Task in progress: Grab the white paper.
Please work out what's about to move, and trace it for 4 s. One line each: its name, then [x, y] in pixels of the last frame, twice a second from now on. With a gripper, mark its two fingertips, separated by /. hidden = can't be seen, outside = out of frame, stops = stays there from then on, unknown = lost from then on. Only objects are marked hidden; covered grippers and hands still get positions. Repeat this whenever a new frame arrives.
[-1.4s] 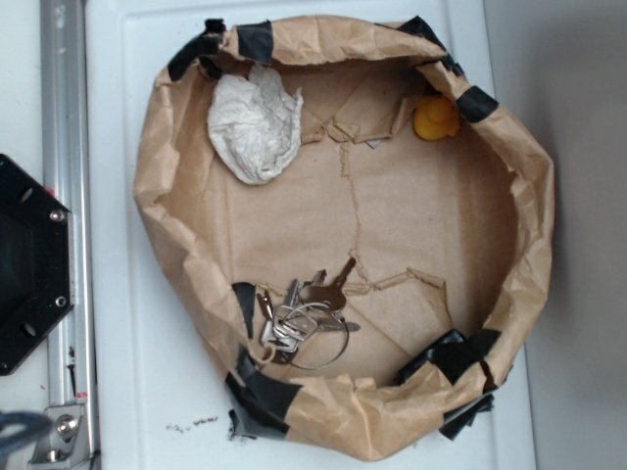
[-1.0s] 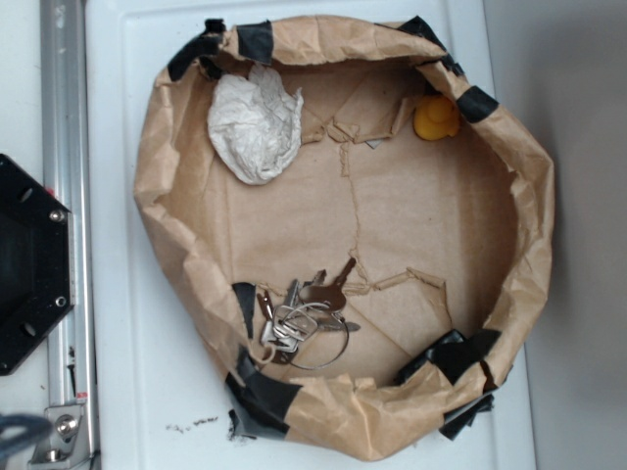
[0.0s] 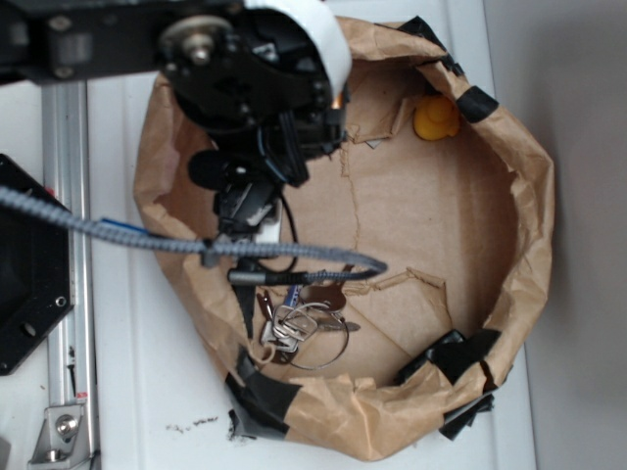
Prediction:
black robot gripper: [263, 213]/[274, 100] [259, 215]/[269, 97] [296, 221]/[310, 114] [266, 211]/[297, 110] [237, 202]/[283, 107] [232, 194]/[285, 110] [242, 178]/[285, 116] [263, 167]/[284, 131] [300, 204]/[319, 164]

